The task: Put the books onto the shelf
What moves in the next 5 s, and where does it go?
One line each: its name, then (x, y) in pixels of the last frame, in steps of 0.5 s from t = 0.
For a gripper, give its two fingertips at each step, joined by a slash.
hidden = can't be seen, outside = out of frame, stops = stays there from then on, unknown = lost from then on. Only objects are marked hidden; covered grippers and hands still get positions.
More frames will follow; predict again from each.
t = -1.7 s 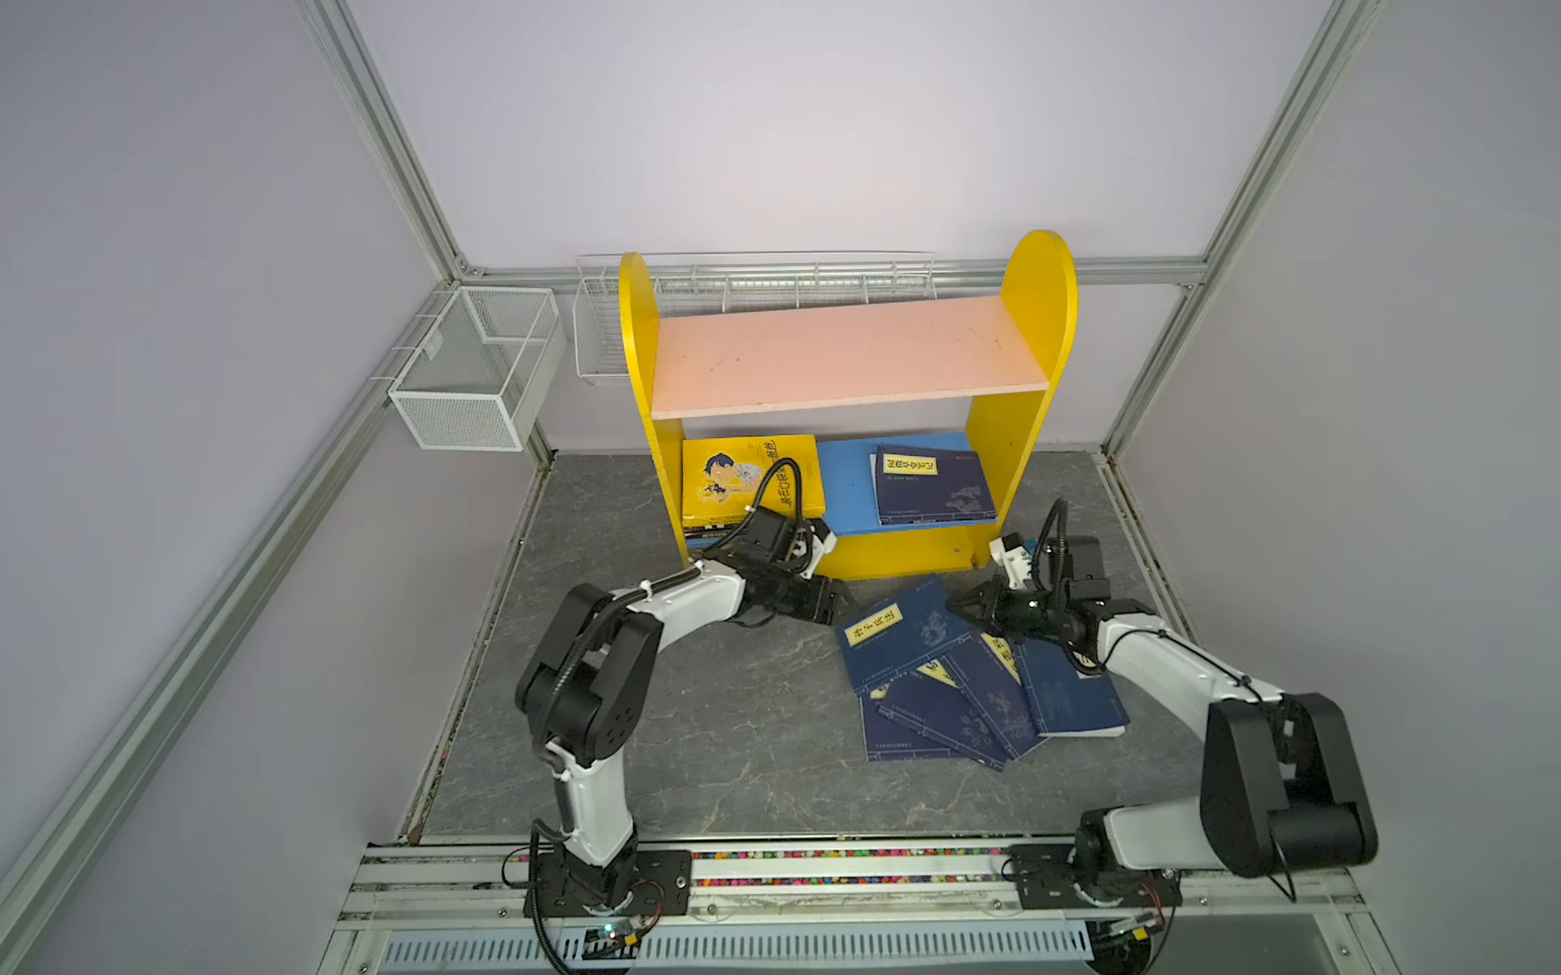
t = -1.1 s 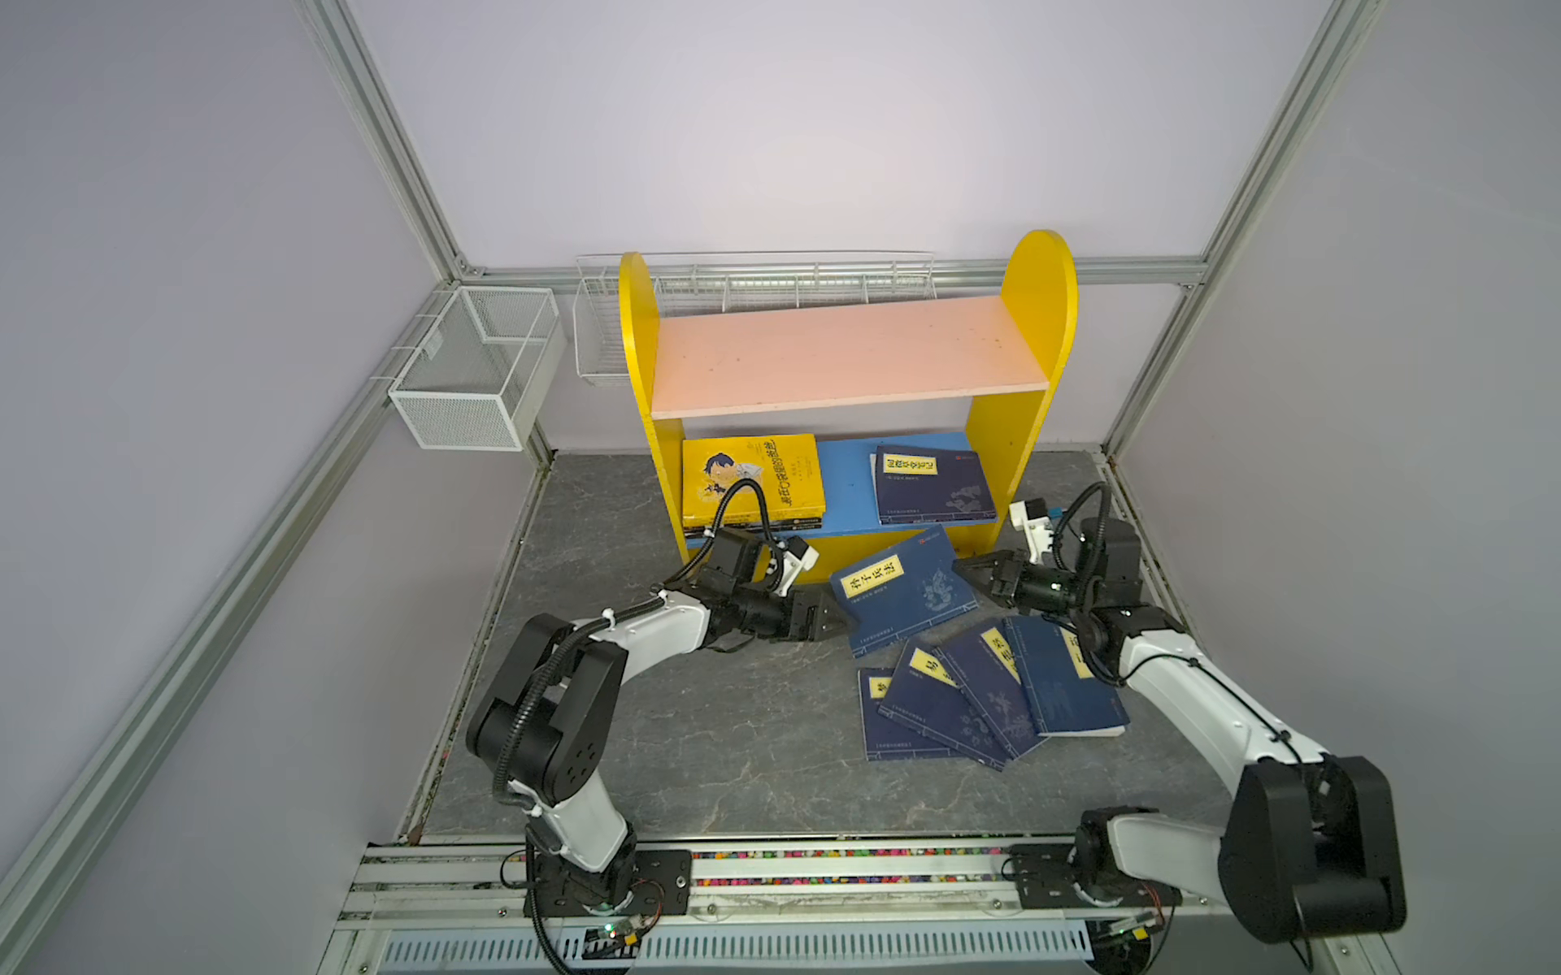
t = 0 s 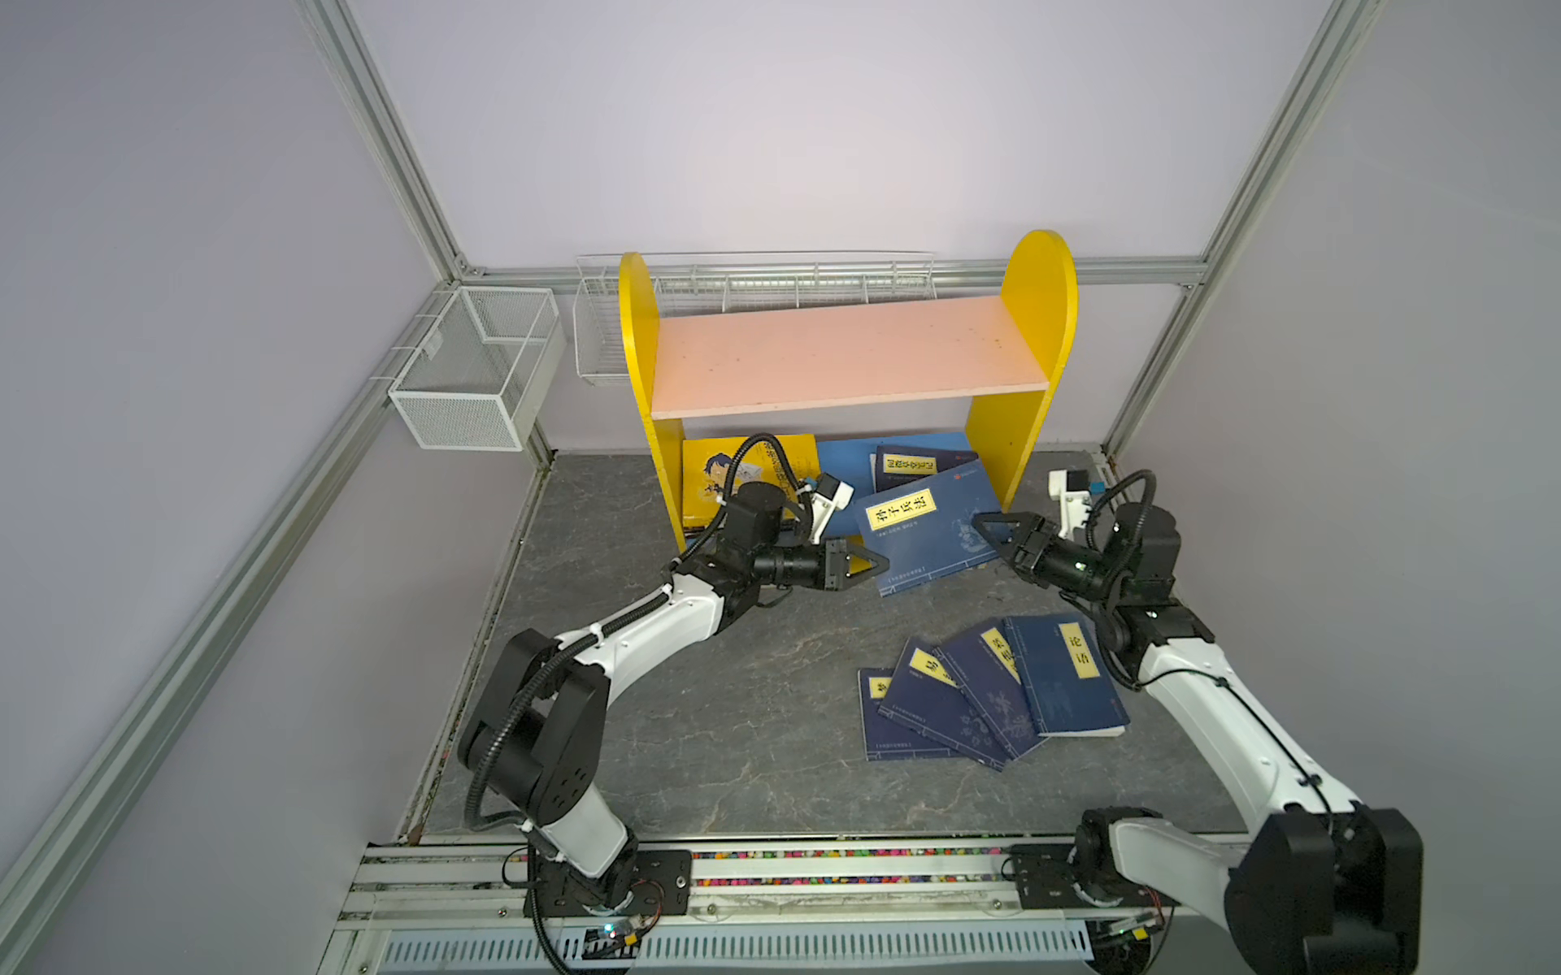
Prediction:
blue book with yellow label: (932, 526) (938, 484) (938, 475) (937, 475) (937, 469) (929, 462) (929, 481) stops
left gripper: (878, 561)/(876, 570) (896, 524)/(894, 532) (900, 517)/(898, 524) (900, 517)/(898, 524) (879, 511)/(873, 523) (860, 523)/(853, 538) (857, 532)/(850, 546) (871, 532)/(863, 547) (895, 529)/(888, 546) stops
right gripper: (973, 517)/(976, 526) (965, 523)/(970, 533) (959, 516)/(964, 526) (953, 506)/(958, 515) (945, 495)/(950, 504) (934, 486)/(938, 496) (947, 493)/(952, 510) (955, 501)/(960, 520) (968, 510)/(973, 527) (996, 514)/(999, 533) (1007, 516)/(1008, 535)

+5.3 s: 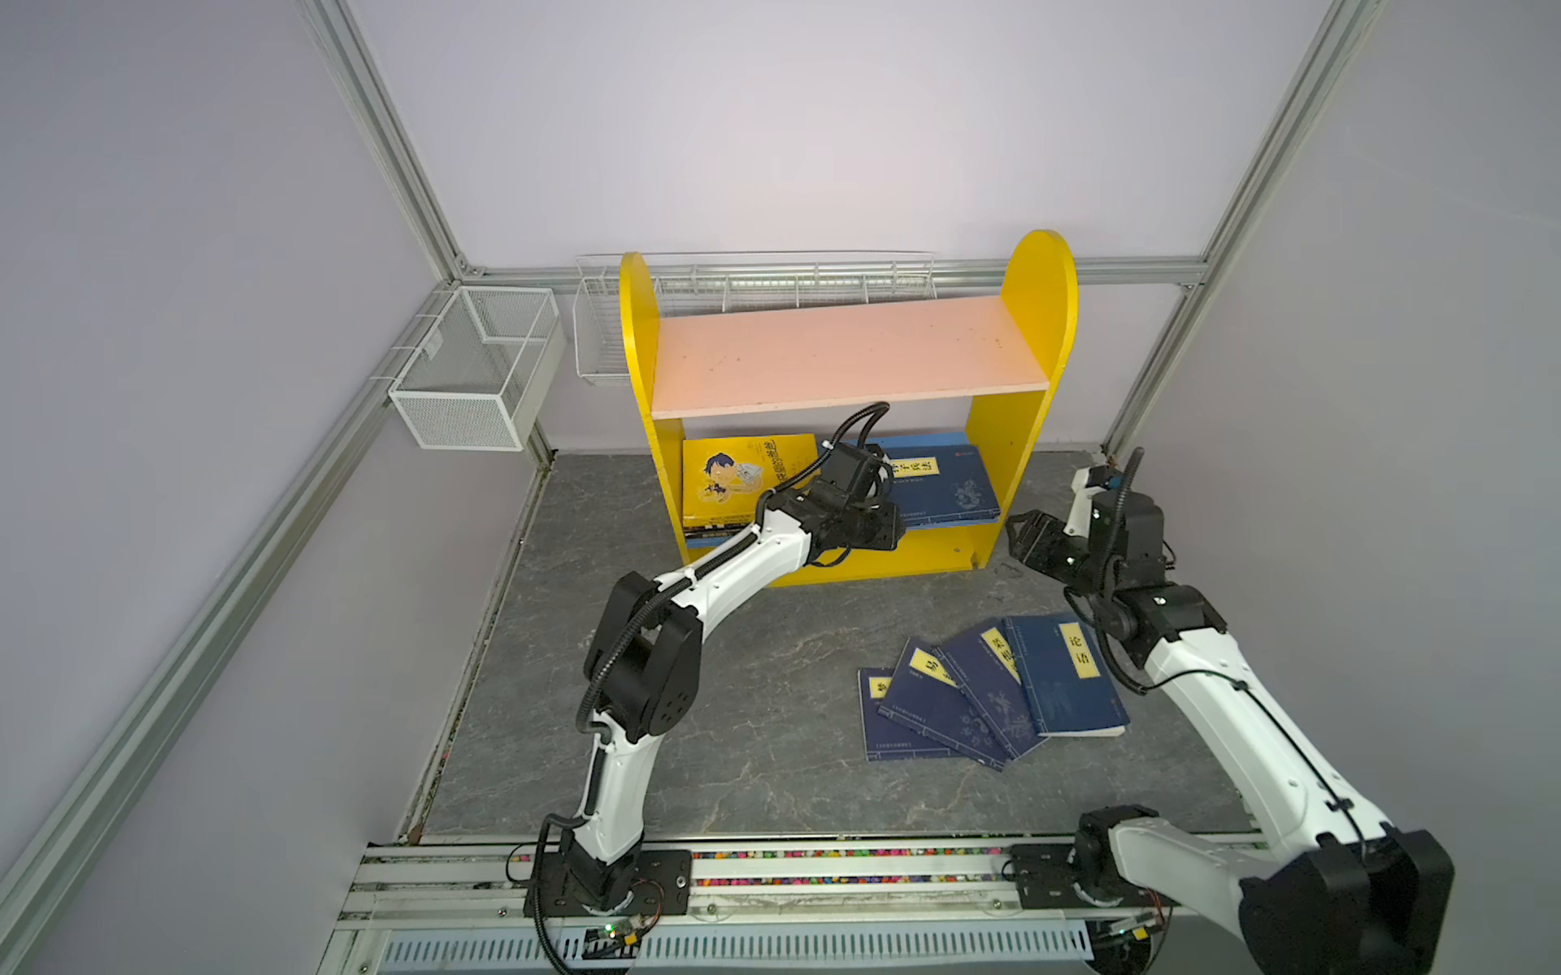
left gripper: (907, 519)/(900, 536) (907, 513)/(900, 531) (902, 508)/(894, 525) (900, 497)/(893, 514) (902, 485)/(895, 502) (904, 481)/(897, 498) (900, 487)/(893, 504) (880, 500)/(874, 518) (848, 518)/(842, 537) (814, 535)/(807, 552) (811, 536)/(803, 553)
right gripper: (1010, 517)/(1010, 536) (1010, 522)/(1010, 540) (1010, 522)/(1010, 541) (1008, 524)/(1010, 543) (1007, 524)/(1010, 544) (1007, 524)/(1010, 544) (1009, 526)/(1010, 545) (977, 530)/(980, 547) (932, 530)/(937, 545) (920, 514)/(925, 529) (917, 508)/(922, 523)

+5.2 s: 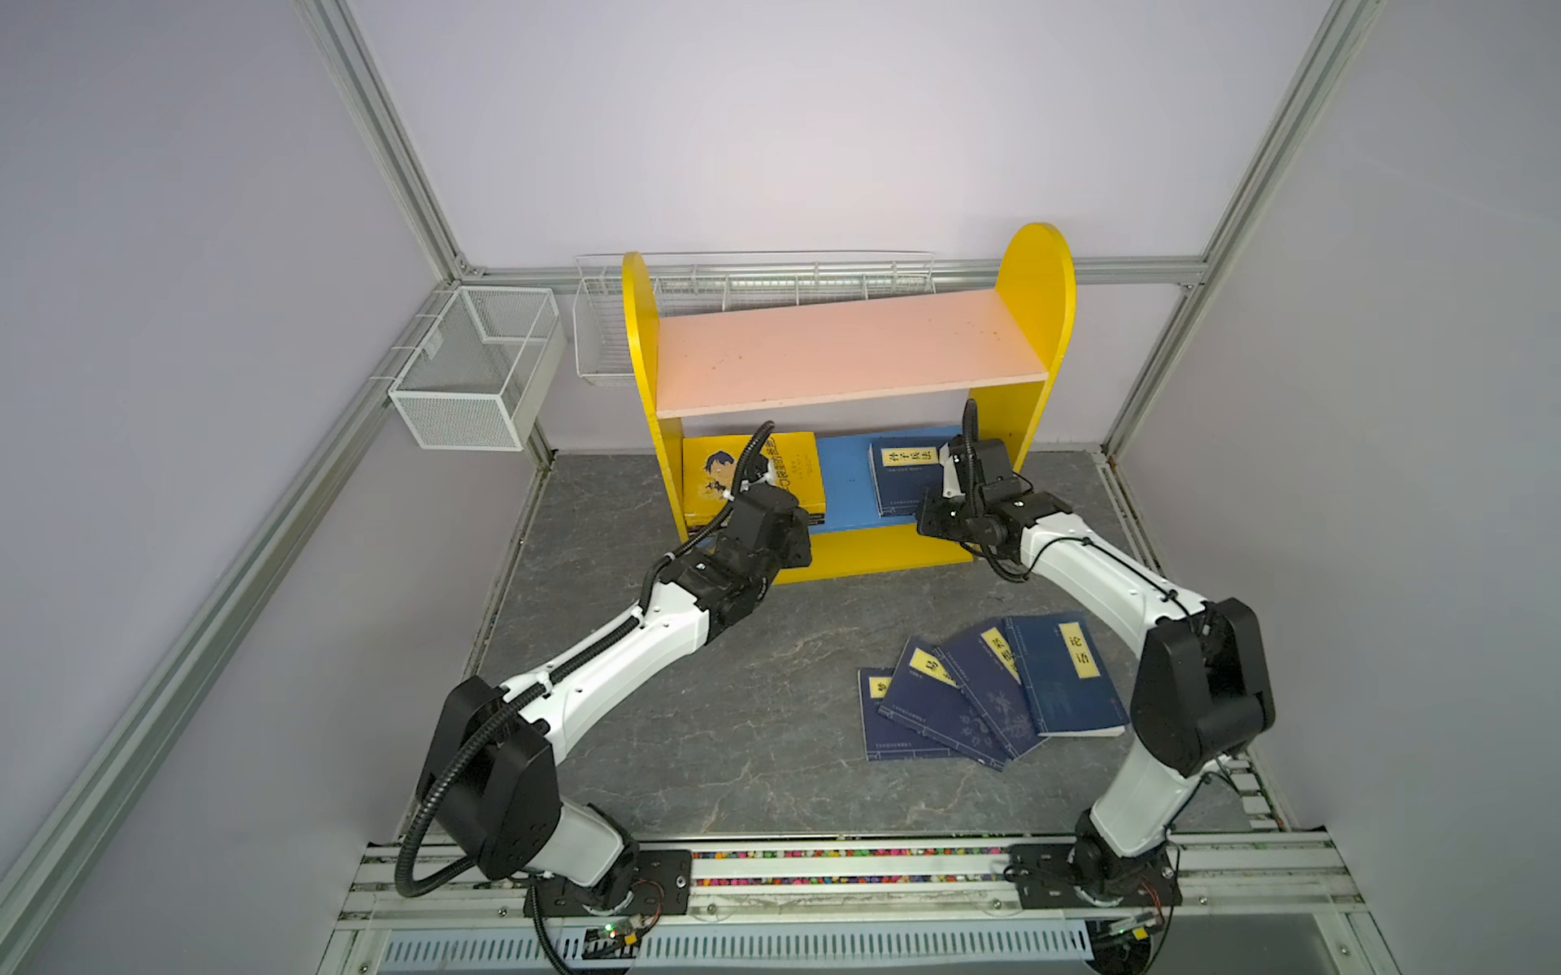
blue book with yellow label: (1064, 673) (1064, 673) (1064, 673) (1061, 670) (1051, 658) (1015, 634) (979, 620) stops
left gripper: (810, 536)/(803, 553) (832, 551)/(824, 568) (916, 585)/(904, 599) (982, 611)/(967, 624) (976, 608)/(961, 622) (956, 605)/(943, 620) (934, 593)/(924, 610) (933, 602)/(923, 618) (938, 619)/(926, 633) stops
right gripper: (917, 507)/(922, 522) (939, 509)/(941, 526) (1011, 611)/(1024, 647) (1070, 689)/(1090, 737) (1077, 674)/(1090, 707) (1065, 648)/(1072, 666) (1025, 624)/(1030, 639) (1020, 624)/(1025, 639) (1023, 622)/(1027, 637) (1026, 613)/(1029, 627) (1033, 611)/(1036, 624)

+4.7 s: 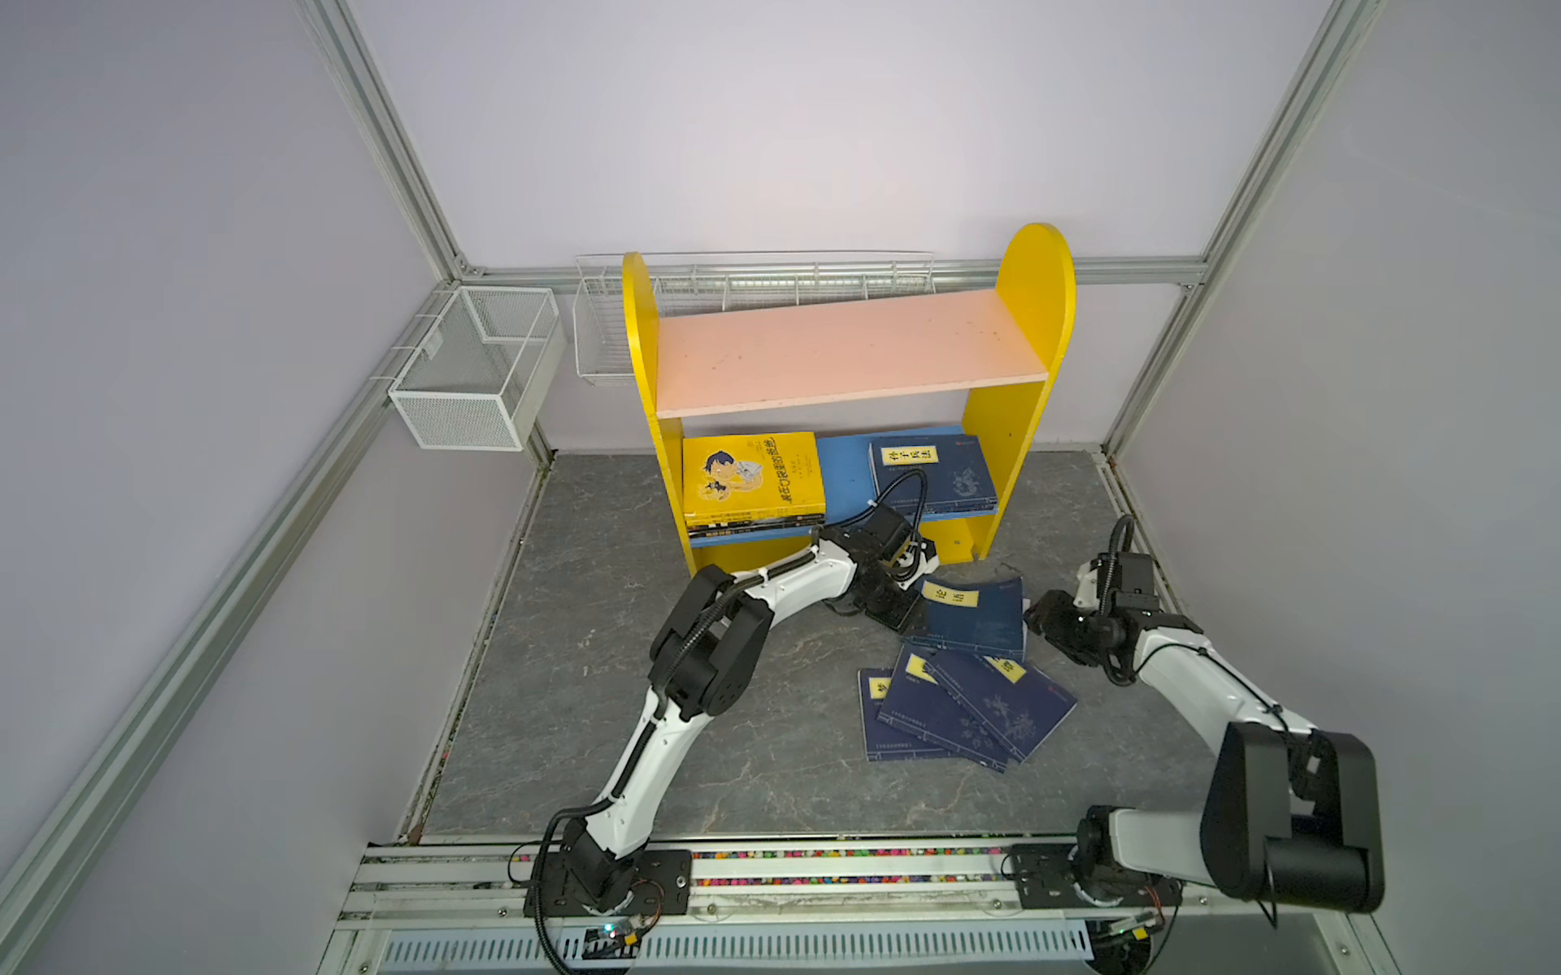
blue book with yellow label: (971, 617) (978, 617) (980, 618) (982, 610) (988, 576) (952, 538) (935, 515) (928, 487) (922, 471) (919, 465) (934, 448)
left gripper: (929, 617)/(917, 631) (932, 619)/(920, 636) (934, 619)/(922, 636) (936, 615)/(924, 632) (937, 568)/(926, 587) (900, 520)/(895, 531) (897, 528)/(895, 535) (894, 502)/(890, 511) (894, 491)/(889, 501) (888, 490)/(882, 502) (853, 475)/(843, 502)
right gripper: (1027, 609)/(1029, 624) (1037, 612)/(1039, 624) (1019, 623)/(1026, 636) (1021, 614)/(1026, 626) (1029, 575)/(1034, 585) (999, 535)/(1003, 545) (979, 509)/(981, 519) (954, 505)/(958, 514) (936, 498)/(941, 508) (926, 486)/(931, 496) (934, 462)/(939, 475)

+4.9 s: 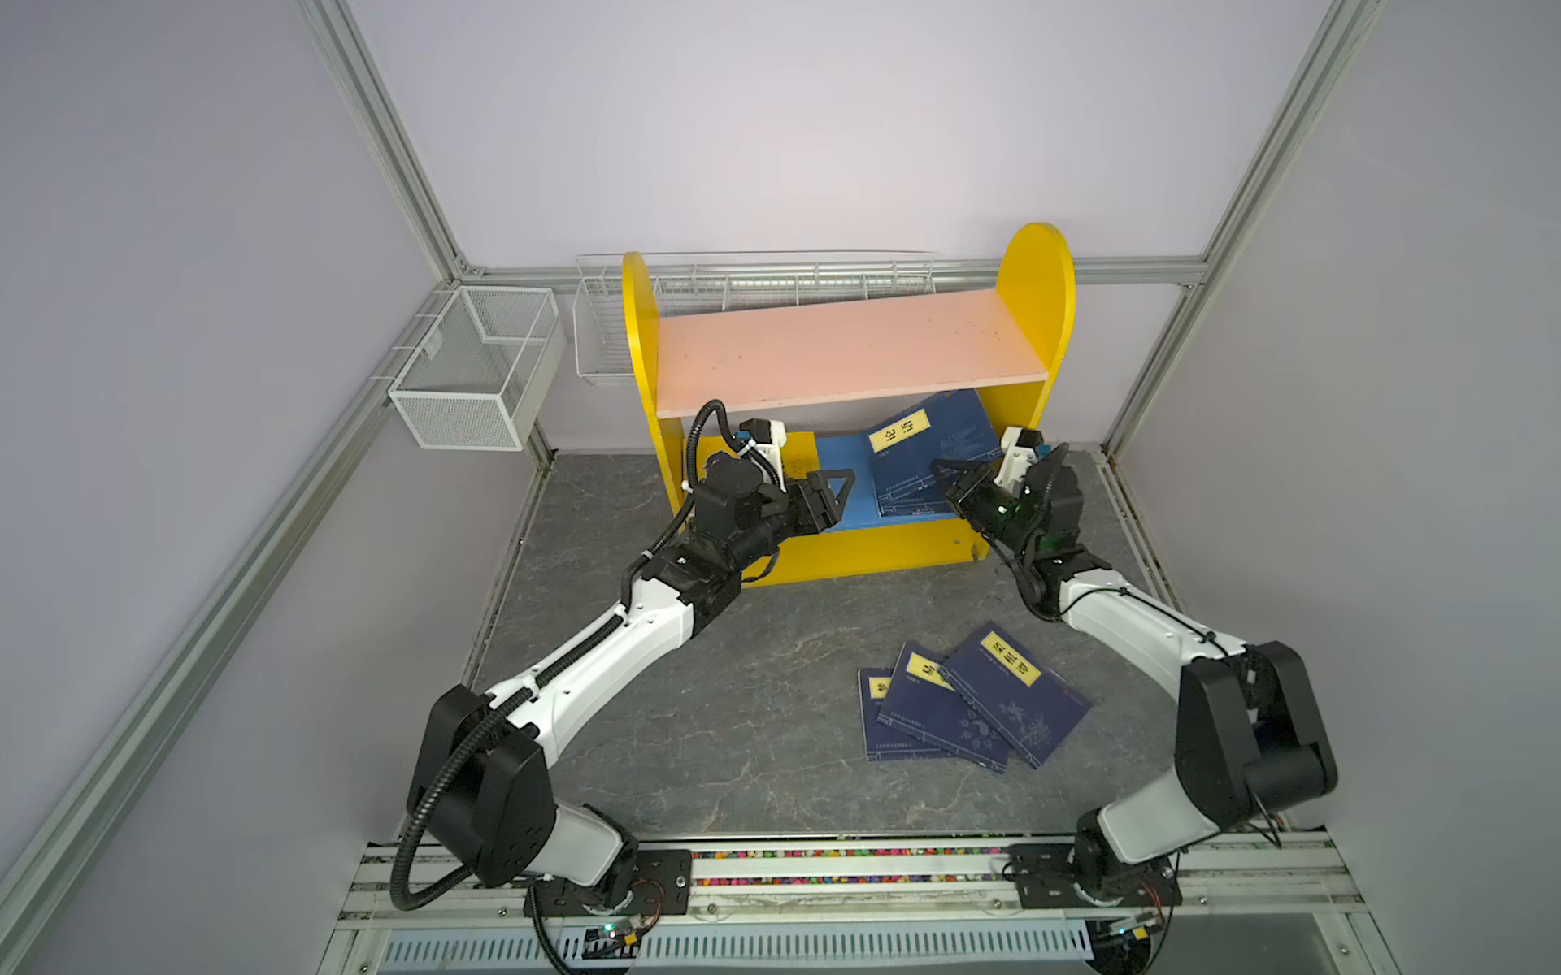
blue book with yellow label: (934, 448) (932, 444) (929, 469) (933, 479) (934, 480) (933, 479) (929, 475) stops
left gripper: (854, 473)/(844, 500) (846, 490)/(837, 517) (846, 490)/(837, 517) (848, 500)/(838, 526) (850, 508)/(840, 531) (850, 509)/(841, 531) (846, 509)/(837, 531) (846, 509)/(837, 531) (846, 509)/(837, 531) (878, 524)/(868, 546) (912, 553)/(901, 574)
right gripper: (934, 463)/(939, 475) (932, 456)/(937, 470) (952, 467)/(959, 494) (960, 484)/(968, 511) (947, 517)/(951, 540) (929, 546)/(929, 563) (912, 524)/(915, 541) (919, 509)/(919, 526) (917, 507)/(917, 524) (956, 519)/(954, 536) (996, 555)/(999, 581)

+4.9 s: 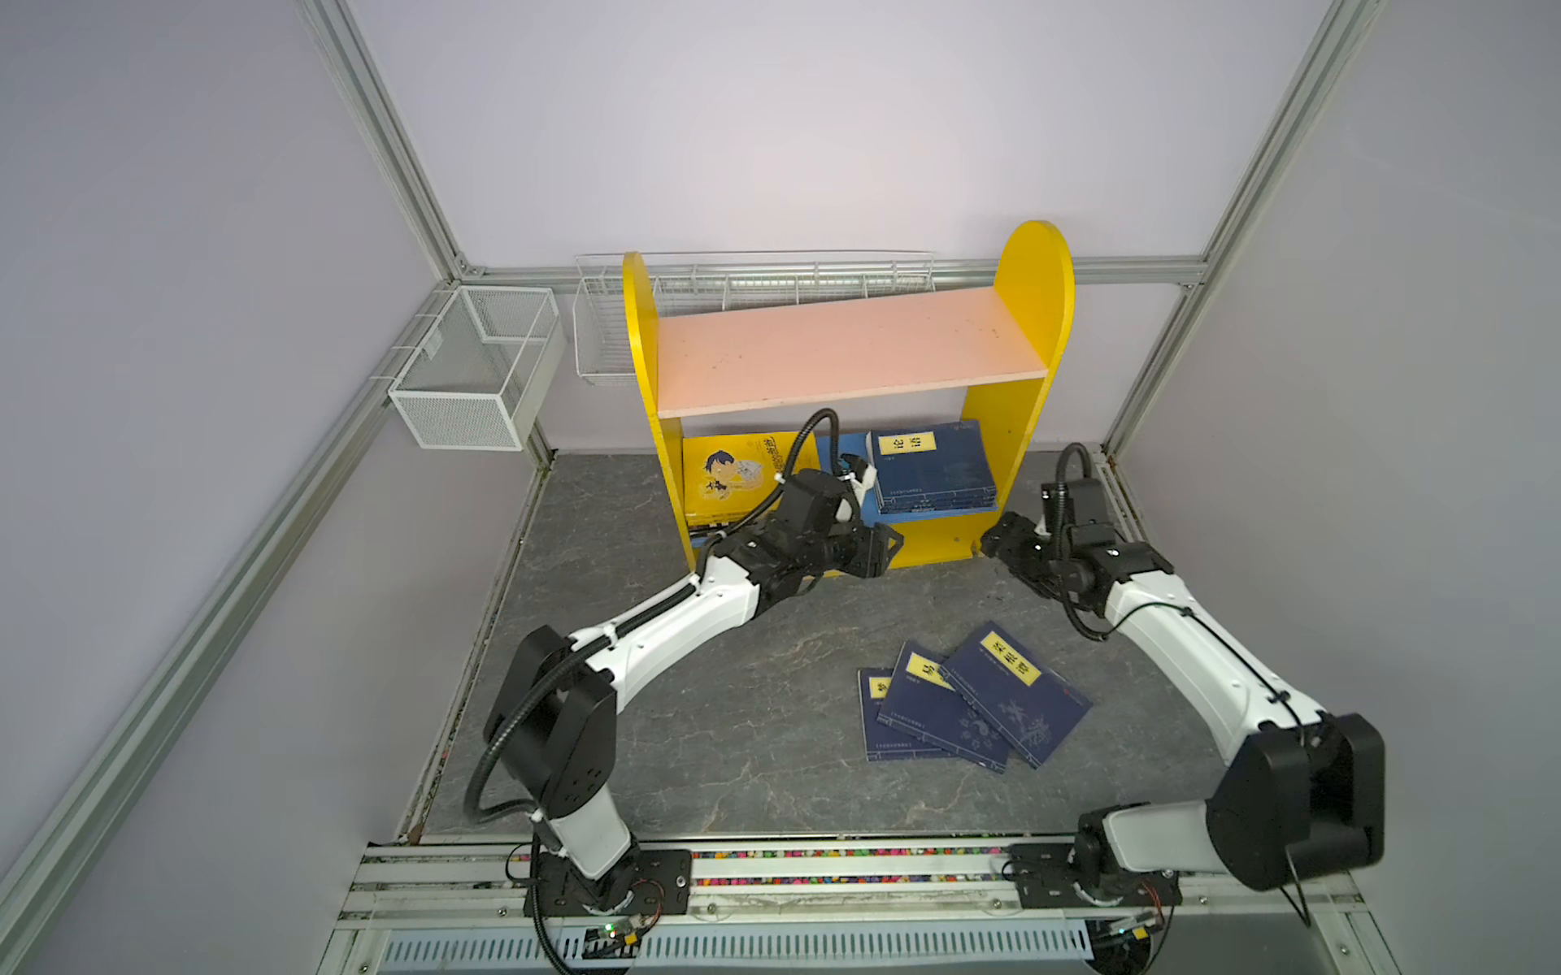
navy book with yellow label: (1015, 695) (1015, 693) (999, 673) (989, 639) (978, 614) (984, 590) (988, 559) (963, 499) (929, 484) (928, 481) (932, 458)
left gripper: (902, 536)/(893, 558) (951, 622)/(935, 639) (959, 639)/(942, 656) (947, 633)/(930, 650) (938, 629)/(921, 646) (927, 629)/(911, 646) (914, 613)/(900, 630) (900, 535)/(890, 552) (896, 521)/(892, 530) (901, 518)/(897, 525) (906, 501)/(899, 514)
right gripper: (988, 529)/(983, 546) (1029, 661)/(1064, 721) (1011, 664)/(1047, 726) (1013, 623)/(1045, 670) (1011, 597)/(1025, 619) (1009, 586)/(1016, 600) (1004, 569)/(1009, 579) (986, 515)/(991, 525) (954, 501)/(959, 510) (931, 502)/(936, 511) (927, 492)/(932, 502)

